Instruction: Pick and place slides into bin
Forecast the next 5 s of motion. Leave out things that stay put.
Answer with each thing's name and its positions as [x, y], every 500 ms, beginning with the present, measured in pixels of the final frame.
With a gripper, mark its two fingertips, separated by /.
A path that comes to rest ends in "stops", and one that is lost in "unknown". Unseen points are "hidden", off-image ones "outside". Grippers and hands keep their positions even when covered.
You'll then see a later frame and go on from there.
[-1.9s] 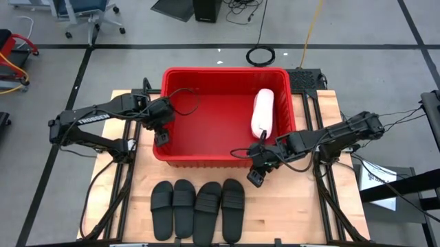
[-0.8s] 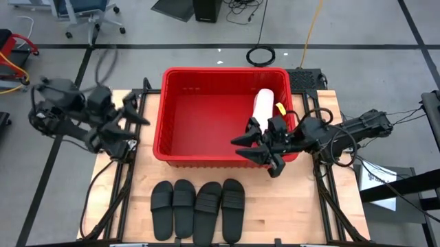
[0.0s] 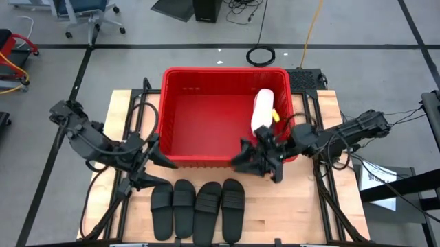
robot's left gripper: [177, 168]/[170, 183] [175, 173]/[168, 188] [175, 174]/[167, 190] [171, 182]/[162, 197] [158, 187]/[147, 203] stops
robot's right gripper: [238, 166]/[232, 161] [241, 206]/[238, 199] [246, 191]/[239, 182] [222, 214]/[216, 202] [222, 221]/[223, 210] [233, 218]/[234, 210] [225, 226]/[226, 217] [223, 230]/[224, 221] [222, 228]/[223, 219] [228, 213]/[229, 204] [229, 210]/[230, 202]

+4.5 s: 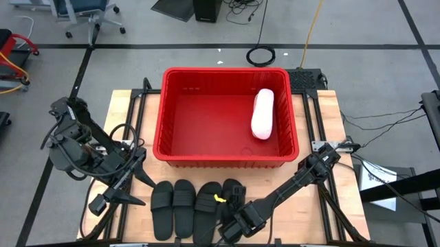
black slide sandal: [232, 211] [232, 210] [231, 208] [231, 205] [233, 201] [236, 197] [235, 195] [232, 191] [223, 193] [212, 155] [222, 109]
robot's left gripper: [156, 189]/[145, 205] [156, 189]/[145, 205] [157, 188]/[146, 204] [157, 187]/[146, 203] [157, 187]/[146, 203] [157, 188]/[146, 204] [162, 178]/[153, 194] [164, 172]/[157, 188] [165, 166]/[159, 181] [160, 146]/[154, 160] [150, 126]/[146, 140]
robot's right gripper: [228, 213]/[229, 204] [229, 210]/[230, 202] [233, 205]/[235, 197] [228, 203]/[230, 198] [230, 193]/[232, 188] [232, 188]/[233, 185] [232, 190]/[232, 190] [233, 180]/[233, 180] [221, 186]/[221, 186] [215, 143]/[215, 143] [227, 96]/[227, 96]

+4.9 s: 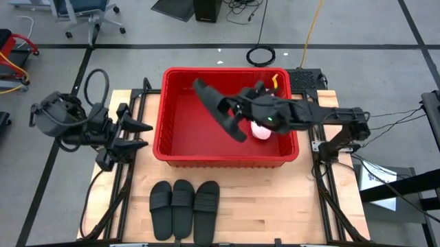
black slide sandal: [219, 110] [234, 104] [238, 109] [236, 109] [237, 112] [241, 114] [237, 115] [235, 116] [235, 116] [238, 116] [243, 115]
robot's left gripper: [152, 128]/[148, 142] [143, 114]/[140, 128] [142, 113]/[139, 127] stops
robot's right gripper: [224, 99]/[224, 99] [236, 93]/[236, 93] [237, 98]/[237, 98] [237, 99]/[237, 99] [241, 104]/[241, 104] [243, 107]/[243, 107] [238, 106]/[242, 101] [241, 111]/[245, 103] [219, 115]/[223, 106] [221, 117]/[224, 109] [229, 114]/[232, 106]

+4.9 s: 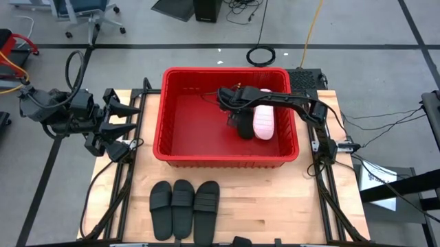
robot's left gripper: [141, 111]/[137, 125] [141, 111]/[137, 125] [145, 121]/[139, 136] [161, 166]/[152, 182] [177, 188]/[173, 203] [192, 194]/[187, 207] [197, 197]/[194, 207] [203, 187]/[202, 197] [204, 196]/[203, 204] [205, 204]/[204, 209] [206, 206]/[206, 206]
robot's right gripper: [232, 115]/[235, 108] [209, 110]/[213, 103] [198, 95]/[202, 89] [205, 136]/[201, 126] [212, 164]/[210, 151] [213, 160]/[212, 148] [224, 180]/[221, 166] [223, 178]/[221, 165] [223, 177]/[221, 164] [221, 178]/[220, 165] [218, 179]/[217, 166]

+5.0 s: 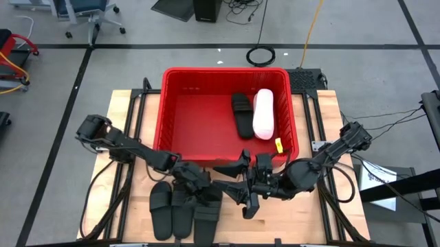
black slide sandal: [207, 216] [204, 206] [195, 178] [190, 151] [197, 141] [203, 132] [214, 133] [215, 136] [215, 137] [217, 134] [229, 120]
robot's left gripper: [206, 206]/[206, 206] [199, 202]/[199, 202] [184, 180]/[184, 180] [174, 146]/[174, 146] [186, 148]/[186, 148] [193, 138]/[193, 138] [206, 140]/[206, 140] [209, 144]/[209, 144] [206, 146]/[206, 146] [196, 142]/[195, 151] [171, 118]/[170, 130]
robot's right gripper: [218, 179]/[217, 166] [218, 174]/[217, 162] [218, 164]/[218, 153] [222, 152]/[224, 140] [227, 135]/[234, 123] [221, 130]/[228, 118] [215, 133]/[220, 120] [211, 135]/[215, 122] [207, 132]/[207, 130] [208, 129]/[209, 127] [218, 102]/[219, 100]

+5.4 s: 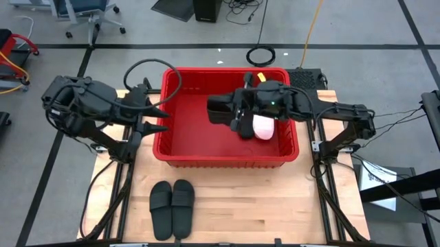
black slide sandal: [232, 108] [236, 106] [232, 105] [228, 103] [229, 103] [232, 102] [228, 103] [228, 103] [215, 102] [187, 91] [171, 85]
robot's left gripper: [169, 118]/[169, 128] [169, 115]/[169, 126] [169, 108]/[171, 117] [169, 95]/[174, 100] [184, 103]/[186, 112] [200, 110]/[201, 120] [207, 112]/[208, 122] [211, 114]/[211, 117] [191, 94]/[192, 97] [154, 70]/[155, 73] [163, 83]/[164, 86]
robot's right gripper: [218, 99]/[219, 96] [221, 98]/[221, 96] [217, 92]/[217, 90] [217, 99]/[217, 96] [234, 82]/[234, 79] [238, 86]/[238, 84] [234, 85]/[235, 82] [233, 87]/[234, 81] [231, 98]/[231, 90] [234, 109]/[232, 101] [227, 122]/[225, 120]

